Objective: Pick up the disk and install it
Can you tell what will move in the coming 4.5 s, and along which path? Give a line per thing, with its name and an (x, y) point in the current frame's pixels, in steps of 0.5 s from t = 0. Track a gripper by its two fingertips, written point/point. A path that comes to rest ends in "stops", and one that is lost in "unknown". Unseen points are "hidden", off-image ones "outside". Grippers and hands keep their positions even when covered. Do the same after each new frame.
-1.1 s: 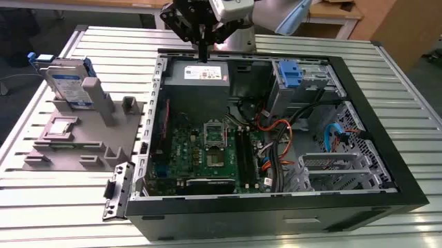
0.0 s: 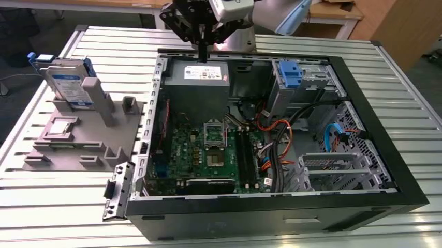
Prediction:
gripper: (204, 60)/(204, 60) (202, 60)/(201, 60) (198, 60)/(198, 60) (195, 60)/(194, 60) (190, 60)/(190, 60) (185, 60)/(185, 60) (180, 60)/(180, 60) (174, 60)/(174, 60) (168, 60)/(168, 60) (163, 60)/(163, 60)

